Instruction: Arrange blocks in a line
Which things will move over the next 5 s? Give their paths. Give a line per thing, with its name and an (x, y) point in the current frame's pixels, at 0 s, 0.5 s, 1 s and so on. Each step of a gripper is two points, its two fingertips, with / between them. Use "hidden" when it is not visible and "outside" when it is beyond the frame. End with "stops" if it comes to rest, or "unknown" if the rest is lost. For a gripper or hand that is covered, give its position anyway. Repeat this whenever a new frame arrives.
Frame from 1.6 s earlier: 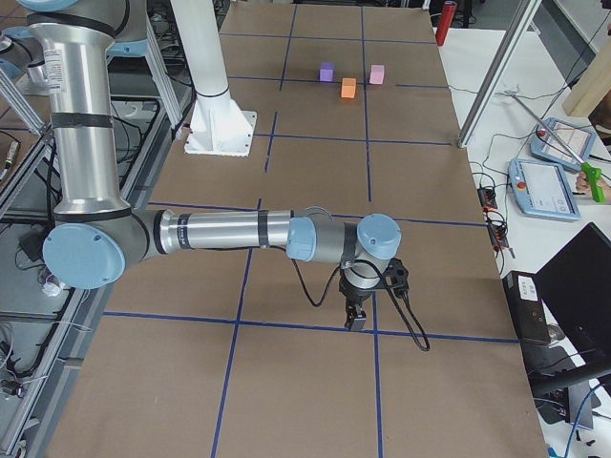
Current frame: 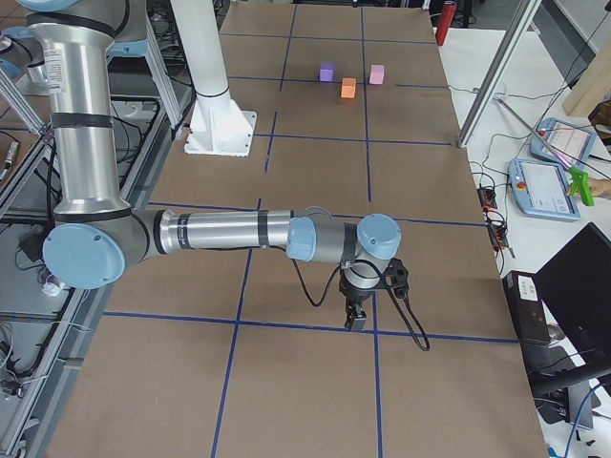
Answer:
orange block: (348, 88) (348, 88) (348, 88) (348, 88) (348, 88) (348, 88) (348, 88) (348, 89) (355, 77) (361, 64) (364, 51)
left gripper (far arm): outside outside (345, 75)/(346, 68) (345, 81)/(346, 73) (345, 86)/(346, 78) (345, 89)/(346, 81) (346, 92)/(347, 84) (345, 93)/(346, 86) (351, 80)/(351, 74) (357, 67)/(358, 61) (359, 54)/(360, 48)

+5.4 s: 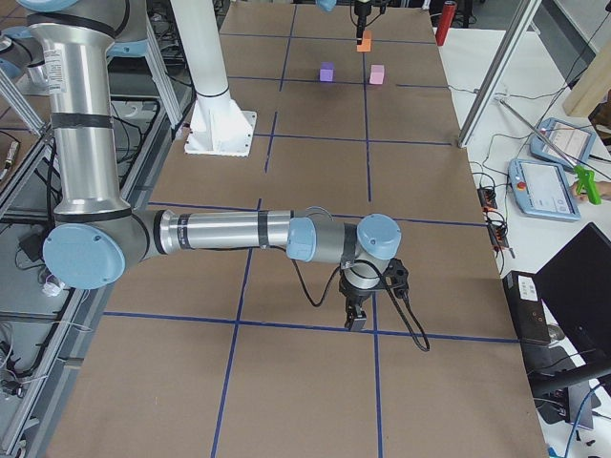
orange block: (364, 41) (359, 52) (354, 63) (351, 71) stops
left gripper (far arm): (359, 45)/(360, 38) (354, 55)/(355, 49) (350, 66)/(351, 59) (347, 73)/(348, 66) (347, 76)/(347, 69) (347, 76)/(347, 69) (353, 58)/(354, 51) (361, 38)/(361, 31) (364, 20)/(365, 14) (362, 10)/(363, 4) outside

